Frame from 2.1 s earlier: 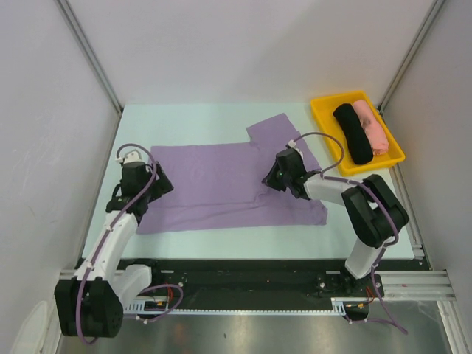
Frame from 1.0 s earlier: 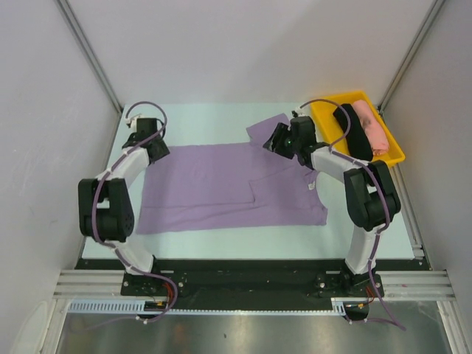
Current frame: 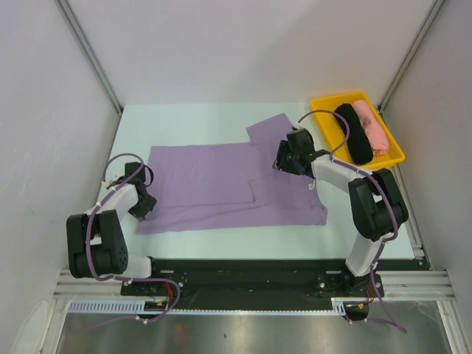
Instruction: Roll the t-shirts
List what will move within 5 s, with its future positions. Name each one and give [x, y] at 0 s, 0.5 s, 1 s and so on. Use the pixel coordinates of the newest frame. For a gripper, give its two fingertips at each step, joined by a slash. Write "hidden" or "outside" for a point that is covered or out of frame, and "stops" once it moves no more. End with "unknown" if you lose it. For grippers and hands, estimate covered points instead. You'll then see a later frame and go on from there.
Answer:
robot's left gripper: [143, 217]/[149, 210] [140, 216]/[145, 209] [139, 214]/[144, 208] [138, 210]/[141, 207] [136, 210]/[141, 205] [138, 208]/[141, 206] [140, 211]/[143, 208] [141, 209]/[141, 209] stops
robot's right gripper: [275, 166]/[286, 169] [276, 166]/[287, 169] [277, 166]/[287, 169] [278, 166]/[288, 169] [278, 166]/[288, 169] [278, 166]/[288, 169] [278, 166]/[289, 169] [279, 165]/[289, 168] [286, 162]/[299, 165] [290, 167]/[301, 169] [292, 168]/[297, 169]

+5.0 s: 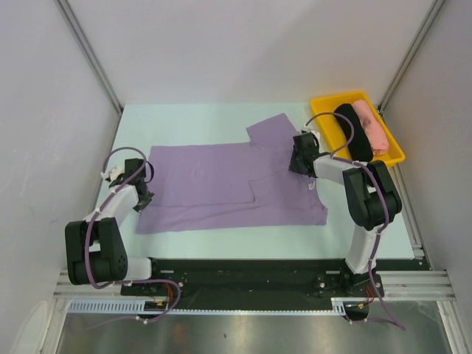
robot's left gripper: [142, 206]/[142, 206] [142, 207]/[143, 206] [143, 207]/[144, 207] [143, 207]/[143, 207] [142, 207]/[142, 207] [140, 204]/[140, 204] [139, 197]/[139, 197] [140, 196]/[140, 196] [140, 168]/[153, 157] [157, 151]/[171, 144] [160, 152]/[173, 145]
robot's right gripper: [292, 168]/[297, 169] [295, 168]/[295, 168] [293, 167]/[296, 167] [295, 167]/[295, 167] [299, 161]/[299, 161] [306, 157]/[306, 157] [312, 157]/[312, 157] [309, 154]/[310, 154] [298, 143]/[312, 147] [277, 156]/[286, 156] [267, 178]/[274, 178]

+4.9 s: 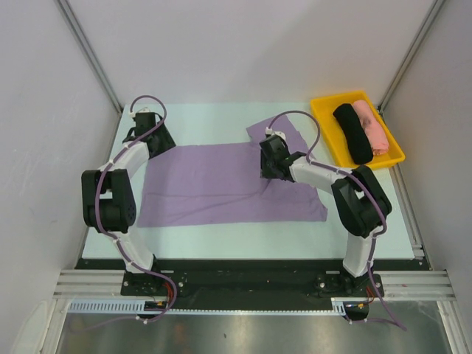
robot's left gripper: [159, 152]/[172, 145] [160, 152]/[173, 146] [162, 153]/[175, 146] [162, 153]/[175, 146] [162, 153]/[175, 146] [162, 154]/[176, 147] [153, 146]/[166, 139] [154, 145]/[165, 140] [154, 147]/[164, 143] stops
robot's right gripper: [264, 173]/[271, 173] [266, 177]/[273, 177] [266, 177]/[267, 177] [262, 176]/[262, 176] [260, 172]/[260, 172] [250, 167]/[262, 165] [275, 133]/[288, 136] [275, 117]/[286, 121] [277, 115]/[289, 120] [278, 115]/[291, 121] [280, 119]/[295, 122]

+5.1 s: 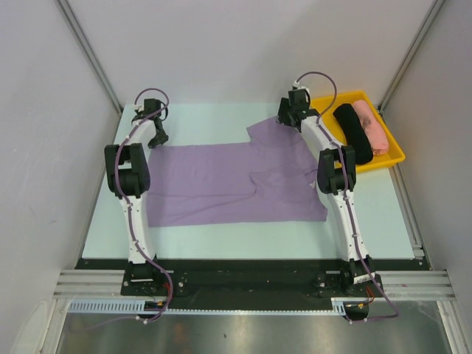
purple t-shirt: [237, 180] [237, 180] [237, 179] [239, 177] [237, 181] [235, 187] [235, 190] stops
robot's left gripper: [155, 147]/[162, 144] [156, 146]/[161, 144] [159, 144]/[159, 144] [160, 142]/[160, 142] [155, 140]/[155, 140] [151, 163]/[151, 163] [147, 174]/[147, 174] [143, 174]/[143, 174] [144, 182]/[144, 182] [144, 189]/[146, 188] [139, 173]/[148, 165]
robot's right gripper: [280, 121]/[294, 123] [285, 124]/[288, 125] [286, 125]/[286, 125] [295, 114]/[295, 114] [301, 119]/[301, 119] [306, 144]/[306, 144] [308, 167]/[308, 167] [311, 165]/[311, 165] [310, 172]/[310, 172] [311, 188]/[311, 188] [302, 181]/[315, 184]

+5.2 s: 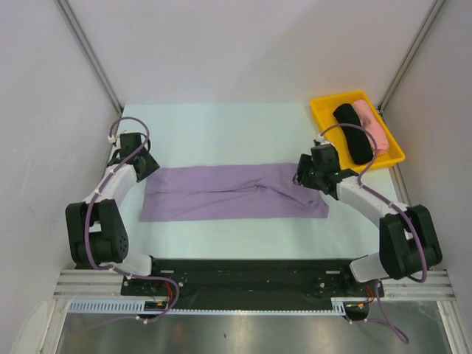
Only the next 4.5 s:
robot's left gripper: [146, 174]/[155, 168] [158, 177]/[168, 170] [160, 180]/[171, 174] [162, 185]/[172, 179] [163, 184]/[174, 178] [165, 184]/[175, 179] [188, 190]/[201, 187] [247, 204]/[261, 208] [255, 204]/[268, 208] [259, 204]/[264, 206]
robot's right gripper: [294, 180]/[307, 182] [275, 170]/[289, 170] [272, 172]/[278, 172] [274, 176]/[274, 176] [262, 190]/[262, 190] [263, 209]/[263, 209] [277, 181]/[286, 183] [298, 176]/[312, 180] [294, 181]/[306, 184] [298, 184]/[300, 184]

